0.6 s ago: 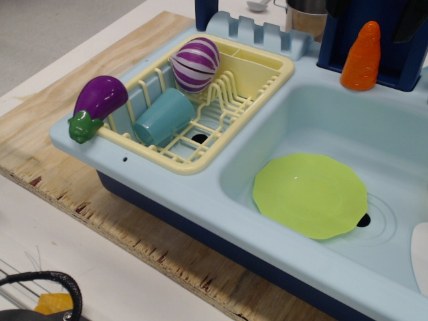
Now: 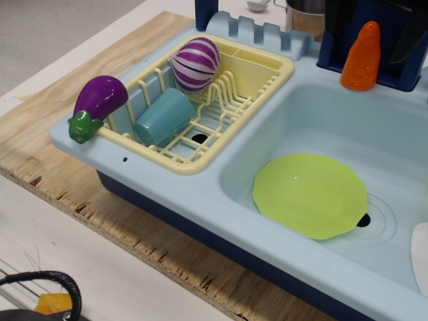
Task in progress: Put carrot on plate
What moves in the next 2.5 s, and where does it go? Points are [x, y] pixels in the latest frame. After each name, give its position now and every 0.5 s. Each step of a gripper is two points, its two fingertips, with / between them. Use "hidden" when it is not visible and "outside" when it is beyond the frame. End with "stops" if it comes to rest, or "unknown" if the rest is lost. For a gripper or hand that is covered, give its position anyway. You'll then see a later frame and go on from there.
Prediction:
orange toy carrot: [362, 59] [362, 59] [356, 60] [349, 64] [336, 86] [317, 139]
black robot gripper: [332, 37]/[392, 61] [326, 42]/[383, 66] [329, 48]/[372, 66] [330, 61]/[362, 72] [318, 82]/[355, 94] [297, 137]/[334, 147]

